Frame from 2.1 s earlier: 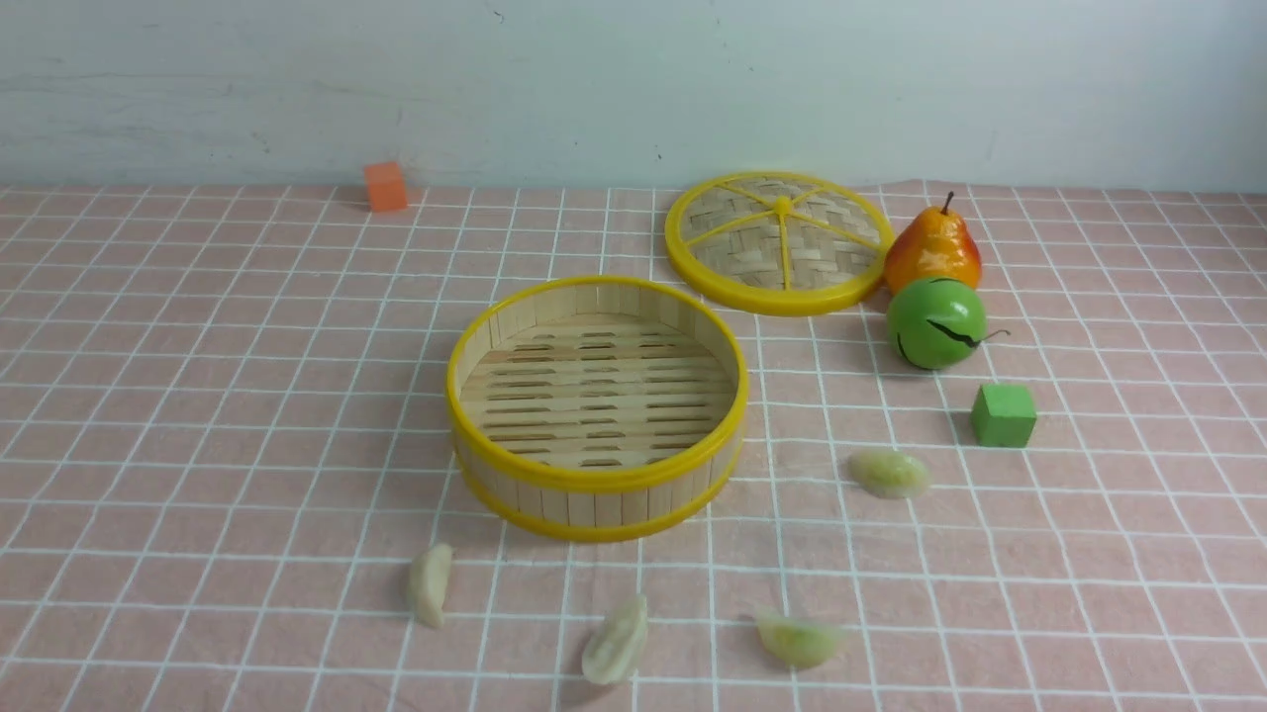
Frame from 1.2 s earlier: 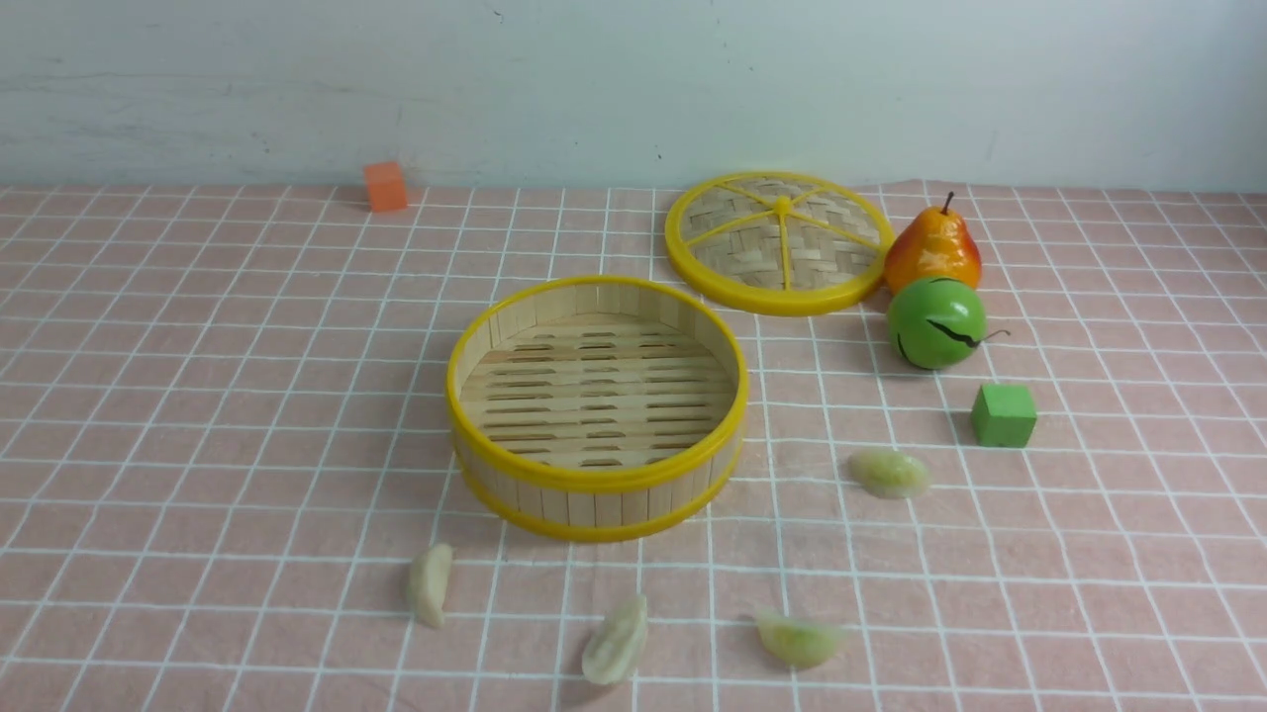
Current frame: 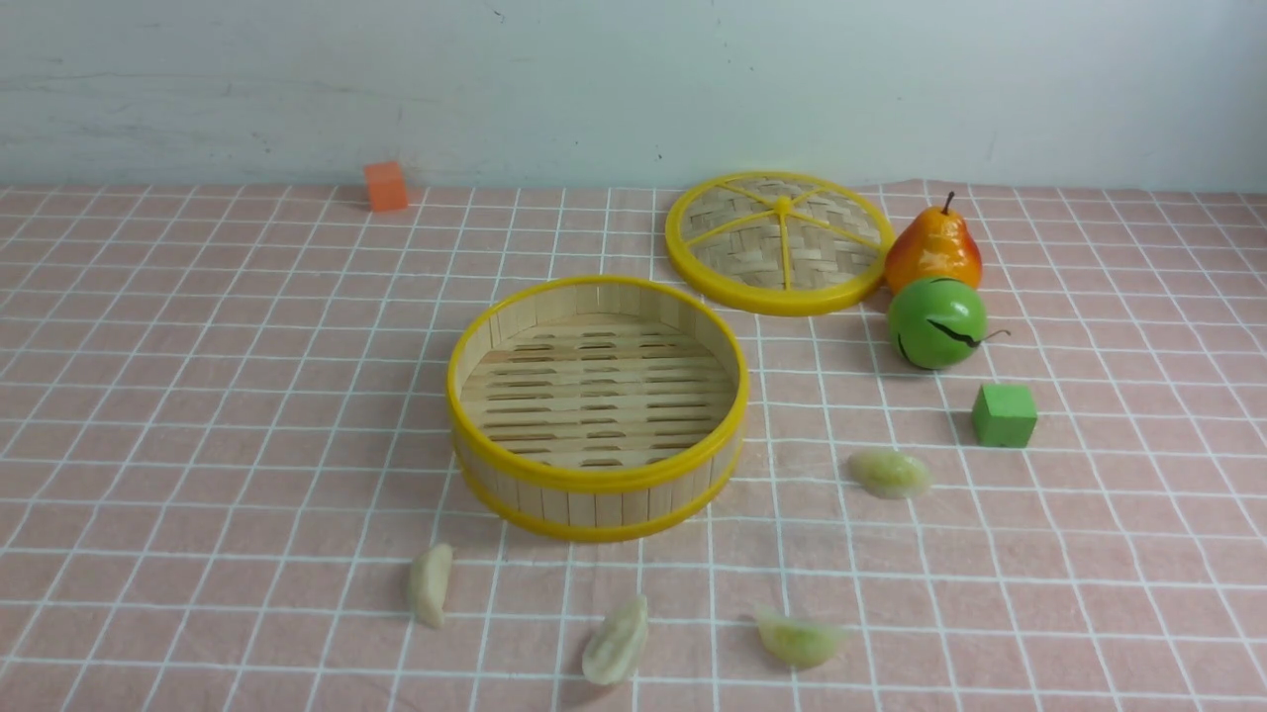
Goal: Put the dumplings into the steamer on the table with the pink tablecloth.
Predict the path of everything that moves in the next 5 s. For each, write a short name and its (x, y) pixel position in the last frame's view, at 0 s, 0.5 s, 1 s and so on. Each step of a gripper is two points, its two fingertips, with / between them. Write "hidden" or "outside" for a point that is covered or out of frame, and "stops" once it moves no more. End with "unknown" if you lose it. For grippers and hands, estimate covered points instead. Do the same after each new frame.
white dumpling: (430, 583) (430, 583) (430, 583) (430, 583) (430, 583) (428, 583) (449, 511) (572, 372) (623, 380) (630, 388) hidden
robot's left gripper: outside (27, 678)/outside (60, 678)/(42, 644) (79, 634)/(79, 634) (228, 590)/(267, 594) (375, 555)/(466, 566) (417, 529)/(453, 535) (610, 334)/(643, 340) (605, 388)/(653, 396) (585, 278)/(672, 284) (570, 483)/(662, 520)
robot's right gripper: outside outside outside (1265, 565)/(1265, 565) outside outside outside outside outside outside outside

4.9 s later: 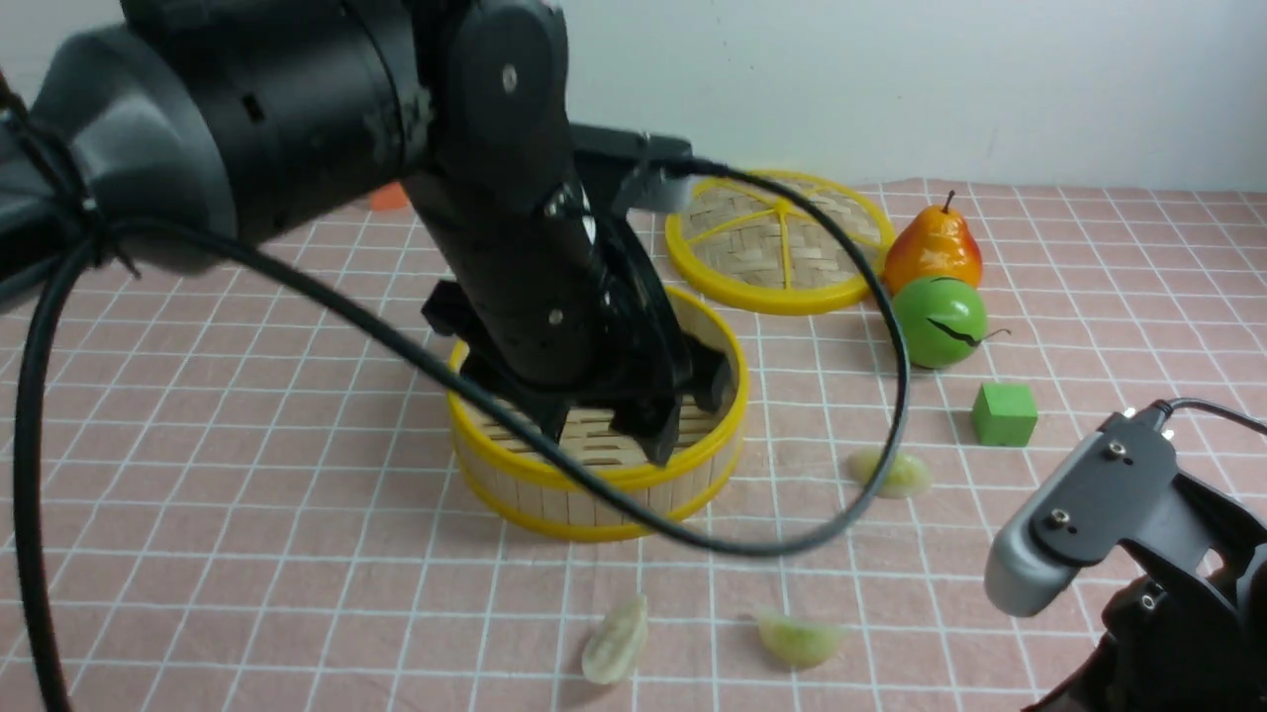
white pleated dumpling: (616, 641) (616, 641) (618, 641) (580, 414) (523, 348) (528, 378) stops
pale green dumpling: (798, 639) (798, 639) (798, 639) (798, 639) (798, 639) (798, 639) (798, 639) (796, 624) (729, 529) (561, 394) (587, 441)
robot's left gripper: (568, 417)/(663, 446) (555, 625)/(633, 667) (596, 650)/(640, 672) (569, 365)/(613, 381) (514, 391)/(555, 393) (496, 325)/(558, 327) (394, 27)/(403, 26) (200, 348)/(200, 348) outside outside outside
robot's right gripper: outside outside outside outside outside (1036, 691)/(1057, 659) (835, 608)/(866, 530) (780, 682)/(796, 619) (719, 514)/(735, 486) (557, 398)/(581, 377) (560, 447)/(607, 404)

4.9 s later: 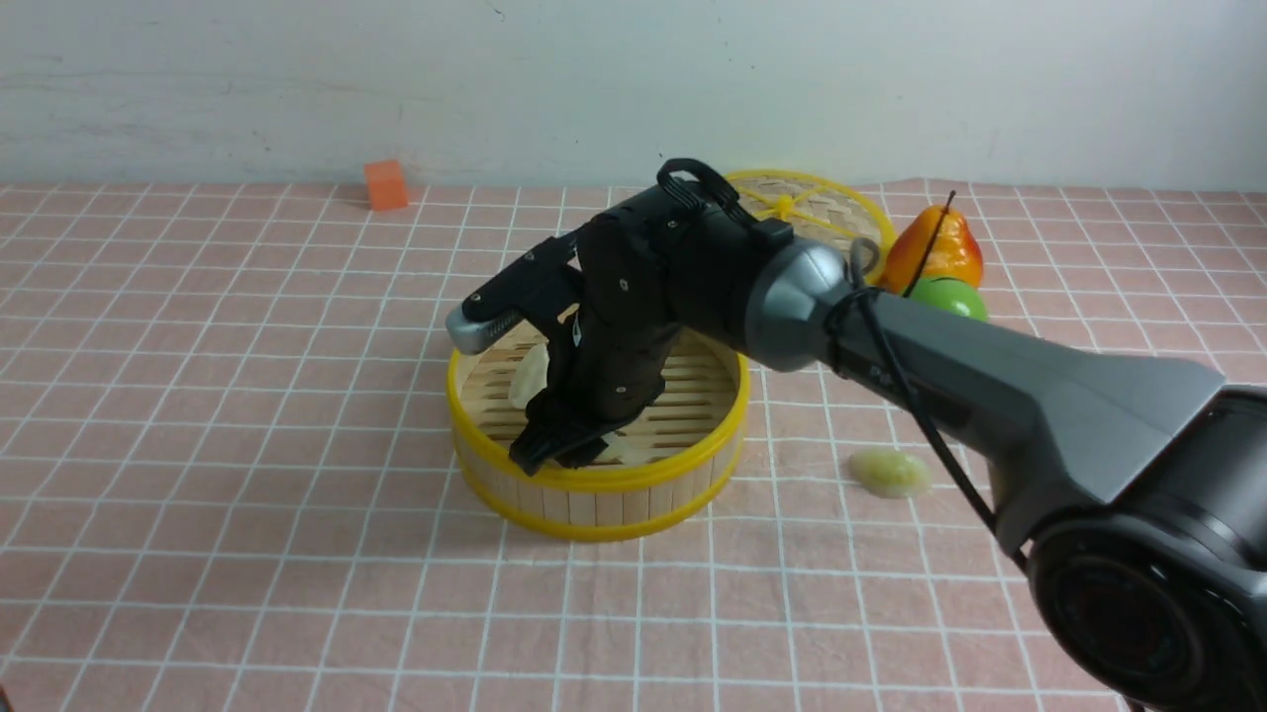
pale green dumpling: (889, 471) (889, 471) (887, 463) (877, 427) (786, 389) (669, 382) (684, 407) stops
robot's right gripper: (560, 458)/(598, 423) (720, 306)/(780, 259) (899, 452)/(941, 406) (884, 490)/(900, 464) (730, 360)/(752, 341) (664, 408)/(689, 392) (675, 391)/(721, 366) (787, 234)/(788, 234) (927, 314)/(927, 314) (1048, 512)/(1049, 511) (1098, 465)/(1098, 465)

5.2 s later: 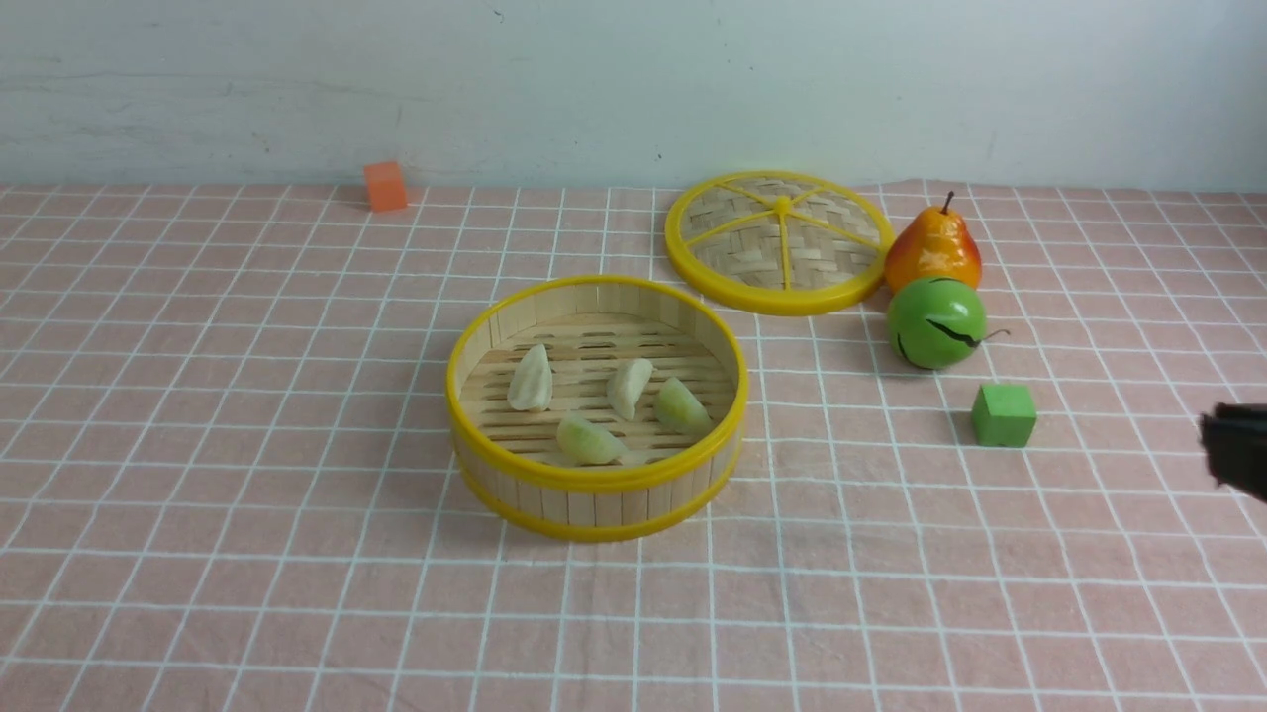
robot's right gripper: (1204, 439)/(1204, 439) outside outside outside outside outside outside stops

